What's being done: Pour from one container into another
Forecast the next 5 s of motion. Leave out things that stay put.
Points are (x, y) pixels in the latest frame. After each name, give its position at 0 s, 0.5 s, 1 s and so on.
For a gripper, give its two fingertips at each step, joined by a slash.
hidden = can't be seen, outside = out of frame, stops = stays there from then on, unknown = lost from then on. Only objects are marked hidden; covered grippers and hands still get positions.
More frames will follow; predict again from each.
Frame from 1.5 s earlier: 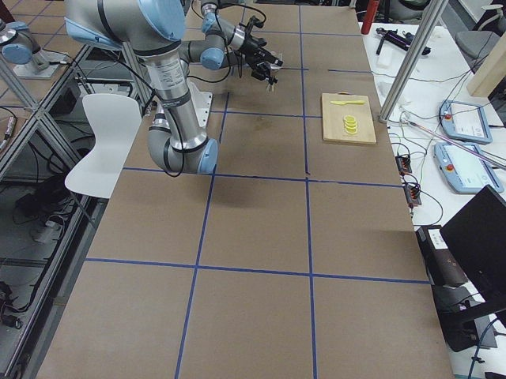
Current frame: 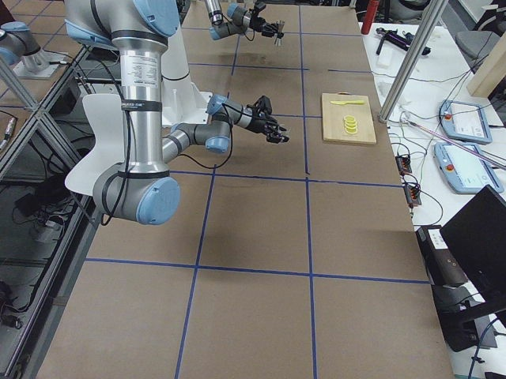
metal jigger: (279, 33) (276, 36) (273, 38) (271, 40) (269, 42) (268, 44) (267, 44) stops
robot's left gripper: (282, 39)/(280, 40) (279, 38)/(278, 40) (275, 44)/(274, 46) (274, 44)/(273, 46) (272, 47)/(271, 49) (271, 49)/(270, 51) stops

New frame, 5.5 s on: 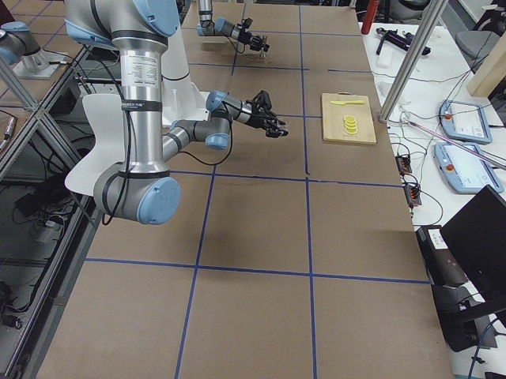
small clear glass cup: (281, 126) (281, 126) (281, 125) (281, 124) (281, 124) (281, 123) (280, 129) (279, 136) (277, 152) (274, 170) (264, 171)
robot's left gripper: (268, 51)/(266, 54) (267, 49)/(264, 55) (266, 45)/(261, 52) (261, 47)/(255, 52) (256, 42)/(249, 48) (252, 35)/(245, 41) (264, 33)/(257, 40) (295, 22)/(290, 32) (307, 10)/(304, 18) (307, 5)/(305, 12) (308, 5)/(306, 11)
robot's right gripper: (285, 126)/(288, 134) (285, 126)/(288, 134) (285, 125)/(288, 133) (285, 124)/(287, 132) (285, 123)/(287, 131) (285, 123)/(288, 131) (285, 126)/(287, 135) (284, 134)/(286, 142) (285, 147)/(287, 156) (279, 169)/(281, 178) (268, 169)/(270, 178)

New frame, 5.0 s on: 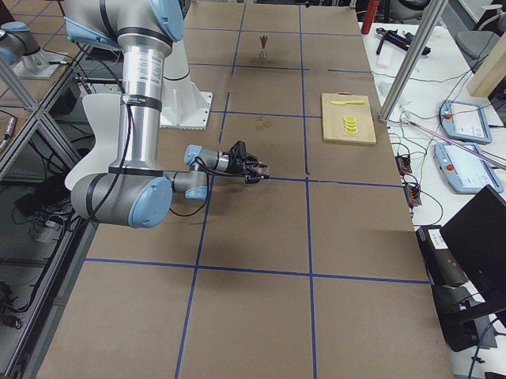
robot's right gripper: (268, 169)/(269, 178) (265, 171)/(266, 179) (264, 173)/(266, 182) (264, 175)/(265, 184) (262, 173)/(264, 186) (261, 170)/(263, 186) (261, 168)/(263, 184) (259, 165)/(262, 182) (249, 168)/(252, 186) (234, 171)/(237, 190) (240, 178)/(241, 199)

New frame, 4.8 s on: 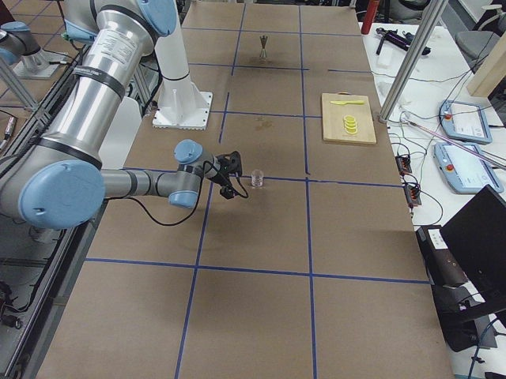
robot's left gripper: (308, 2)/(306, 9) (308, 2)/(306, 9) (307, 3)/(305, 10) outside/(300, 3) outside outside outside outside outside/(272, 0) stops
robot's right gripper: (235, 174)/(237, 195) (253, 182)/(255, 204) (278, 194)/(283, 218) (280, 215)/(290, 240) (280, 219)/(289, 244) (277, 222)/(284, 248) (276, 223)/(280, 249) stops

